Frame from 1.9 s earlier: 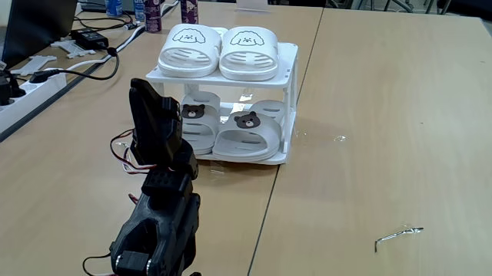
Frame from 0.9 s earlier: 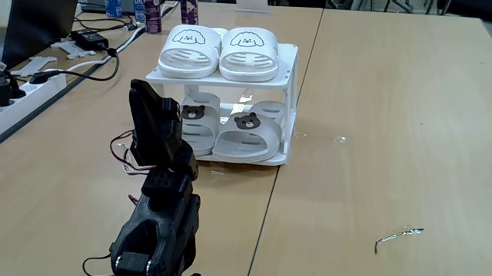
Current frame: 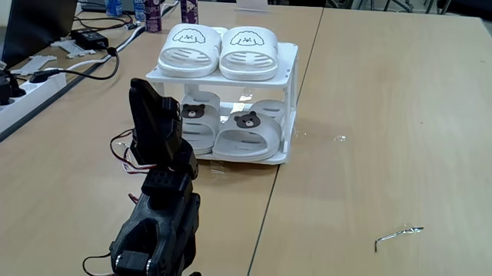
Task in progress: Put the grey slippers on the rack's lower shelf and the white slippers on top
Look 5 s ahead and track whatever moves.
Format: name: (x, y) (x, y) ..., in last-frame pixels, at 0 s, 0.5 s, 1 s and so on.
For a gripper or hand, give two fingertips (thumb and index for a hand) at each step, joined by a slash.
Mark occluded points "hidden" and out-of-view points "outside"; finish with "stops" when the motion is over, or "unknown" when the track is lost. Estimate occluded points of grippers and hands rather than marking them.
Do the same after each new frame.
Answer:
grey bear slipper: (250, 132) (250, 132) (250, 132) (250, 132) (250, 132) (250, 132) (250, 132) (250, 132) (250, 132) (250, 132) (270, 157)
white puppy slipper: (191, 51) (191, 51) (191, 51) (191, 51) (191, 51) (191, 51) (191, 51) (191, 51) (191, 51) (191, 51) (244, 23)
white puppy slipper: (249, 53) (249, 53) (249, 53) (249, 53) (249, 53) (249, 53) (249, 53) (249, 53) (249, 53) (249, 53) (301, 32)

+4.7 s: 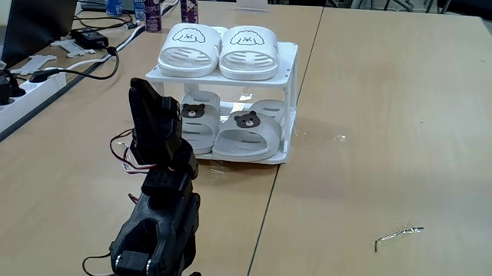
grey bear slipper: (191, 124) (191, 124) (191, 124) (191, 124) (192, 125) (154, 138) (101, 156) stops
grey bear slipper: (250, 132) (280, 170) (320, 171) (335, 173) stops
white puppy slipper: (191, 51) (270, 9) (362, 145) (390, 202) stops
white puppy slipper: (249, 53) (326, 21) (414, 172) (438, 236) stops
hand on the left: outside (311, 204)/(281, 178) (383, 171)/(367, 159) (374, 166)/(359, 158) (253, 145)/(245, 122) (166, 148)/(158, 114) (115, 170)/(102, 130) outside outside outside outside
hand on the right: outside outside (478, 173)/(419, 213) (448, 194)/(404, 230) outside outside outside outside outside outside outside
gripper: (136, 84)/(136, 83) (136, 84)/(136, 83) (136, 84)/(136, 83) (136, 84)/(136, 83) (136, 84)/(136, 83) (144, 84)/(144, 83) (134, 84)/(134, 82) (156, 49)/(156, 48) (199, 90)/(199, 91) (99, 165)/(99, 166) (82, 138)/(81, 156)

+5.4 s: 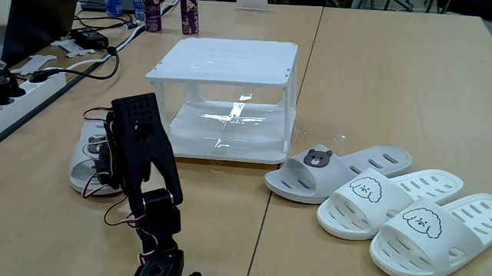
grey bear slipper: (101, 156) (102, 151) (123, 142) (151, 137) (177, 138) (184, 128) (189, 125) stops
gripper: (103, 142)/(102, 163) (97, 131)/(97, 136) (101, 99)/(101, 100) (167, 115)/(167, 115) (182, 104)/(182, 105) (188, 93)/(188, 93) (196, 89)/(195, 90) (194, 101)/(191, 117) (189, 101)/(186, 118) (196, 129)/(196, 130) (262, 164)/(262, 164)

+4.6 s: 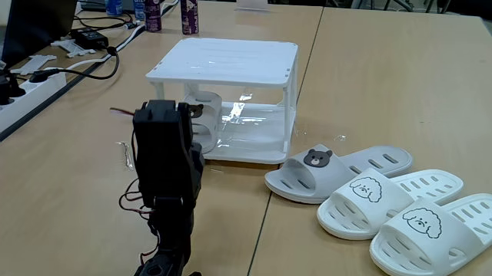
grey bear slipper: (336, 174) (336, 174) (336, 174) (340, 172) (350, 150) (320, 153) (291, 156) (263, 155) (247, 141) (238, 128) (251, 124)
gripper: (196, 148)/(196, 148) (279, 157)/(278, 160) (298, 144)/(293, 161) (337, 143)/(331, 159) (343, 118)/(343, 118) (305, 96)/(305, 97) (269, 124)/(269, 125) (253, 130)/(253, 130) (212, 124)/(212, 125) (226, 100)/(226, 101) (248, 96)/(248, 96)

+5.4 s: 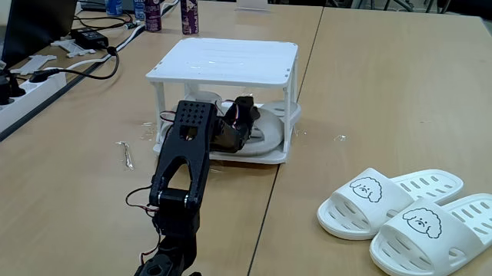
white puppy slipper: (388, 203) (388, 203) (388, 203) (390, 196) (399, 163) (408, 130) (354, 77) (217, 11) (153, 15) (185, 45) (191, 51)
gripper: (253, 99)/(248, 119) (250, 108)/(244, 128) (245, 151)/(245, 151) (345, 186)/(342, 195) (375, 176)/(370, 194) (399, 162)/(399, 163) (392, 35)/(391, 36) outside outside (192, 20)/(191, 22) (201, 25)/(197, 47)

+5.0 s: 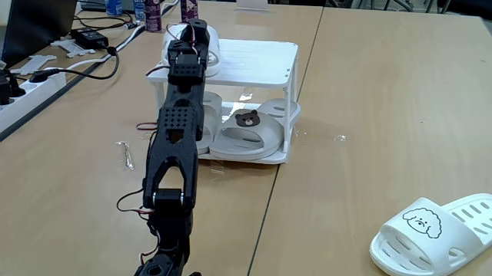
white puppy slipper: (439, 235) (439, 235) (439, 235) (439, 235) (439, 235) (439, 235) (446, 227) (466, 182) (395, 43) (306, 11) (254, 11)
gripper: (201, 25)/(197, 47) (201, 29)/(196, 52) (196, 15)/(193, 32) (226, 89)/(226, 90) (316, 193)/(313, 200) (398, 230)/(395, 240) (442, 217)/(436, 231) (478, 170)/(478, 171) outside outside outside

